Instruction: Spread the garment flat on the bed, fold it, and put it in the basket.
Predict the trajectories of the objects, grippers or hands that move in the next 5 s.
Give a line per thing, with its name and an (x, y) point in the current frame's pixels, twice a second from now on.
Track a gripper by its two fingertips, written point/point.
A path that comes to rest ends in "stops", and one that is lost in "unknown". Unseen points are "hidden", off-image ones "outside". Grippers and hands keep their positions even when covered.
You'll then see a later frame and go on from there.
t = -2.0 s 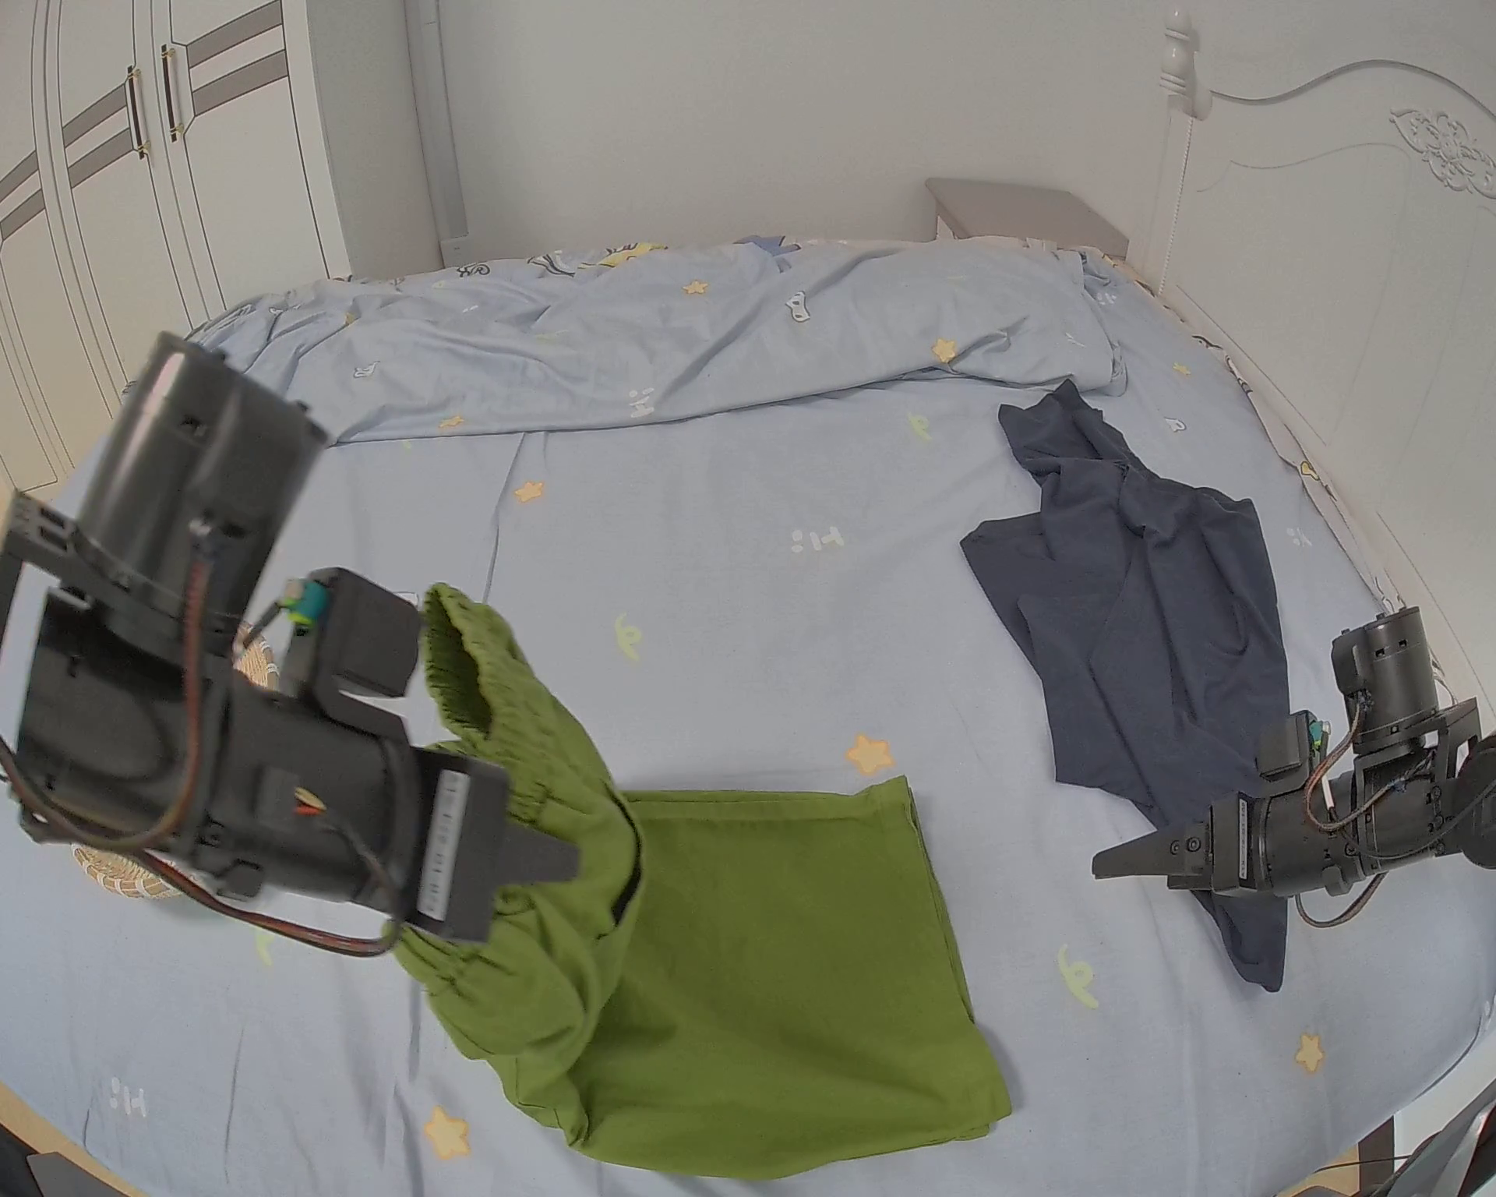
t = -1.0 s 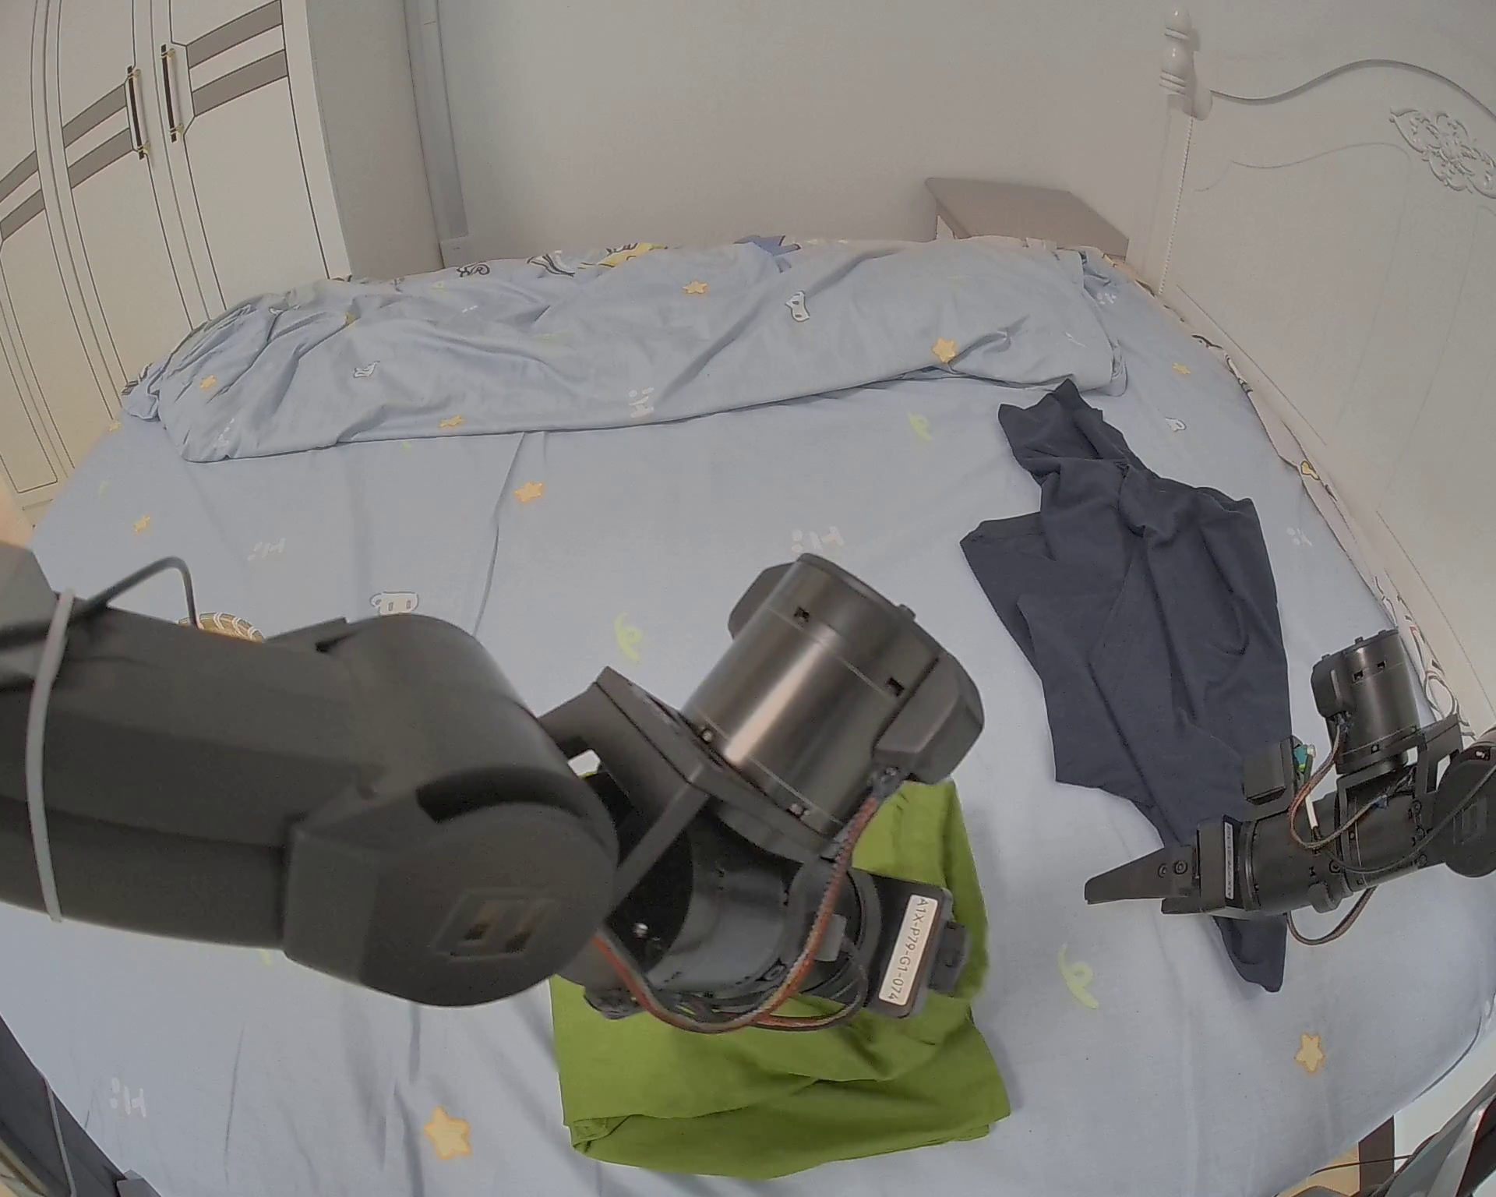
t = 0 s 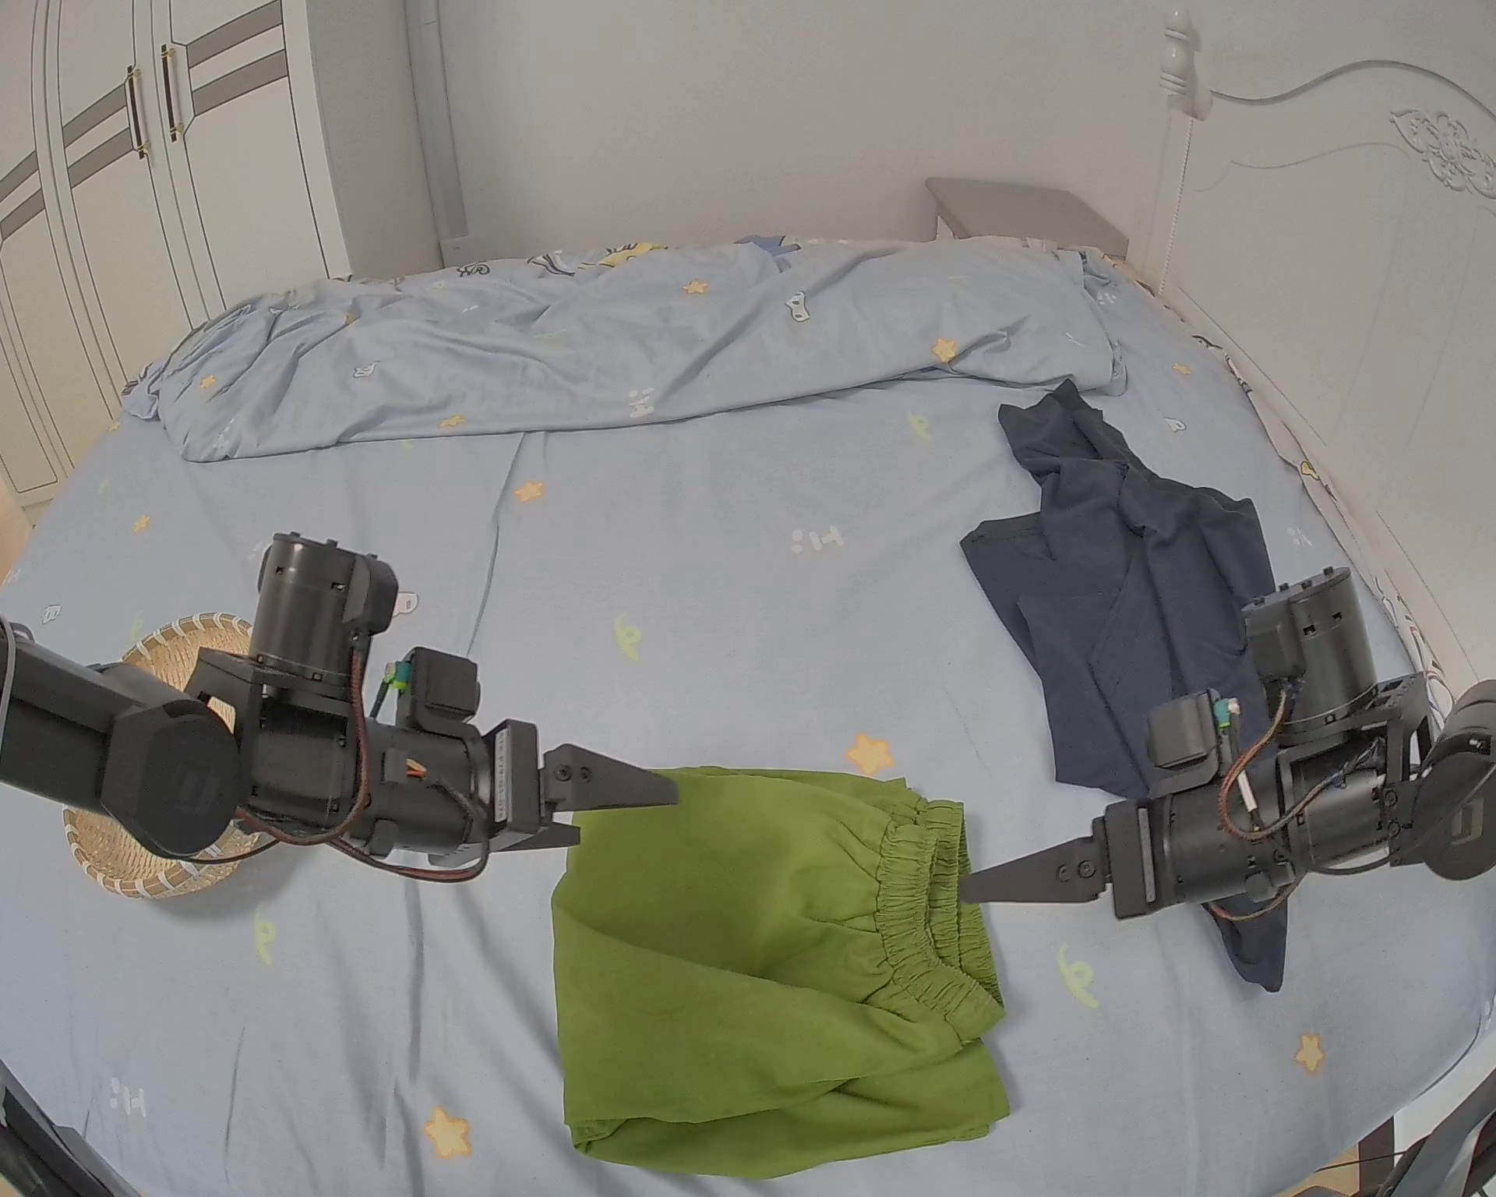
green shorts: (776, 970) (776, 970) (790, 970) (806, 970) (806, 964) (715, 922) (647, 893) (613, 891) (599, 899) (609, 916) (614, 901)
robot's left gripper: (579, 826)/(672, 792) (522, 879)/(603, 852) (587, 931)/(666, 909) (657, 962)/(741, 954) (709, 978)/(745, 976) (650, 906)/(662, 903) (577, 855)/(589, 851) (546, 847)/(558, 843) (537, 862)/(549, 859) (556, 885)/(568, 883) (591, 896)/(604, 898)
robot's right gripper: (966, 889)/(1048, 876) (781, 1040)/(877, 995) (854, 1087)/(944, 1052) (855, 1077)/(944, 1044) (857, 1065)/(946, 1033) (881, 881)/(973, 888) (966, 760)/(1047, 790) (981, 749)/(1061, 781) stops

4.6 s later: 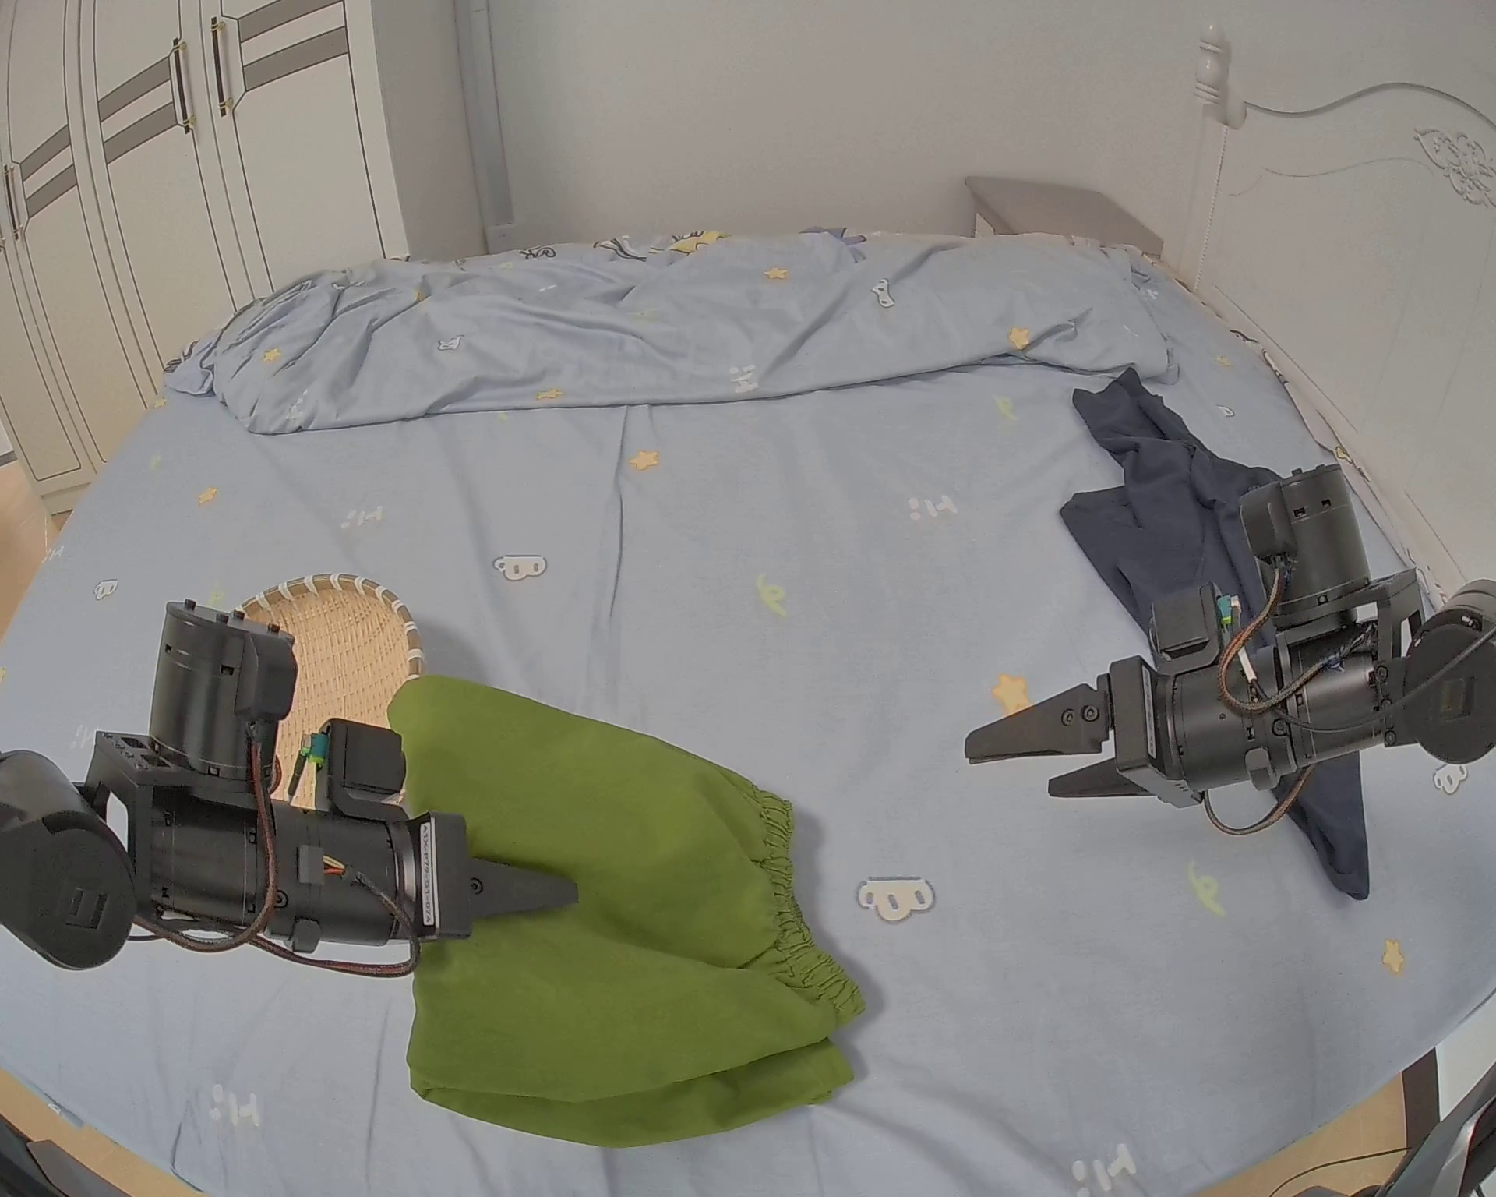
green shorts: (612, 921) (614, 896) (553, 787) (397, 552) (367, 692) (353, 744) stops
robot's left gripper: (560, 888)/(572, 886) (610, 878)/(623, 881) (554, 683)/(568, 687) (346, 427)/(354, 425) (293, 659)/(302, 656) (317, 760)/(338, 758) (218, 702)/(301, 690) (104, 740)/(189, 752) (138, 1010)/(239, 1109) (101, 1040)/(203, 1106) (40, 1001)/(138, 1036)
robot's right gripper: (971, 750)/(1051, 786) (972, 747)/(1052, 784) (981, 736)/(1061, 775) (985, 731)/(1064, 771) (977, 743)/(1057, 779) (975, 746)/(1055, 782) (986, 732)/(1065, 769) (1197, 694)/(1241, 679) (1428, 905)/(1448, 830) (1377, 1092)/(1424, 990) (1383, 1019)/(1469, 951)

